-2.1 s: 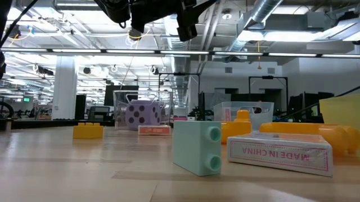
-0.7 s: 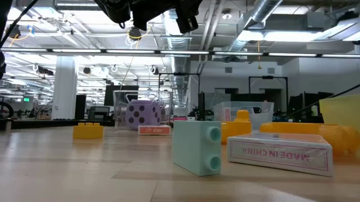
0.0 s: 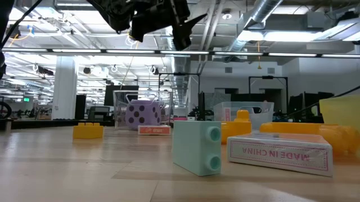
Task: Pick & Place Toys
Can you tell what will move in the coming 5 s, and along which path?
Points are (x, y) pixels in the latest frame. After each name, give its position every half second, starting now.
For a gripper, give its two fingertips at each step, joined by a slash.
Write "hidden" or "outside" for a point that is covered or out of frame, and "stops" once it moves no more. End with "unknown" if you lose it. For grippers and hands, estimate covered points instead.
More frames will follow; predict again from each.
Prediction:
robot's left gripper: (206, 12)/outside (207, 12)/outside (209, 6)/outside (211, 6)/outside (212, 9)/outside stops
robot's right gripper: outside outside/(320, 9) outside outside outside outside outside outside outside outside outside

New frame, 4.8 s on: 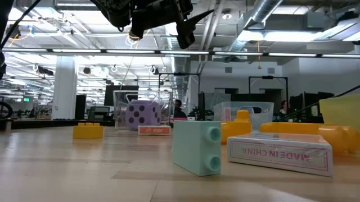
robot's left gripper: (213, 9)/outside (213, 9)/outside (217, 17)/outside (222, 22)/outside (222, 25)/(225, 3) (221, 27)/(225, 6) (221, 26)/(225, 4) (222, 22)/(226, 1) (209, 12)/outside (199, 15)/outside (193, 20)/outside
robot's right gripper: outside outside outside outside/(347, 4) outside/(340, 13) outside/(335, 14) outside/(335, 14) outside/(333, 13) outside/(324, 9) outside/(318, 4) outside

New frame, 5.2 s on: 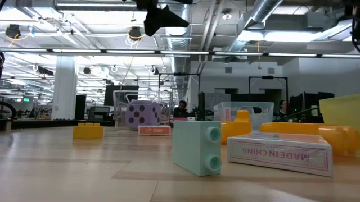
robot's left gripper: (189, 24)/(193, 2) (187, 25)/(190, 4) (184, 29)/(188, 9) (179, 43)/(183, 26) (138, 74)/(131, 55) (97, 114)/(76, 111) (96, 122)/(76, 122) (99, 122)/(79, 122) (101, 128)/(82, 129) stops

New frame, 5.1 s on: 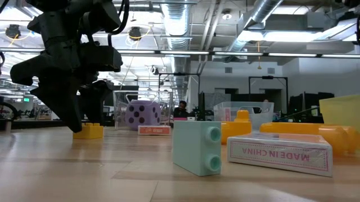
yellow toy brick: (88, 131) (88, 131) (88, 131) (89, 131) (94, 128) (102, 126) (113, 120) (146, 84) (168, 48) hidden hidden
robot's left gripper: (100, 130)/(80, 131) (99, 130)/(80, 131) (97, 130)/(81, 131) (95, 130)/(85, 131) (100, 128)/(91, 128) (101, 127)/(93, 127) (117, 121)/(112, 120) (143, 98)/(142, 88) (182, 31)/(182, 12) outside outside

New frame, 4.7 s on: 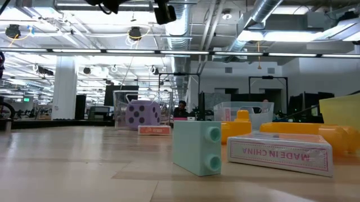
robot's left gripper: outside outside outside outside outside outside outside outside outside (198, 3)/outside outside

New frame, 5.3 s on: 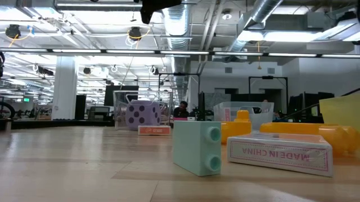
robot's right gripper: outside outside outside outside outside outside outside outside (330, 61)/(344, 72) (300, 22)/(307, 40) outside/(288, 6)

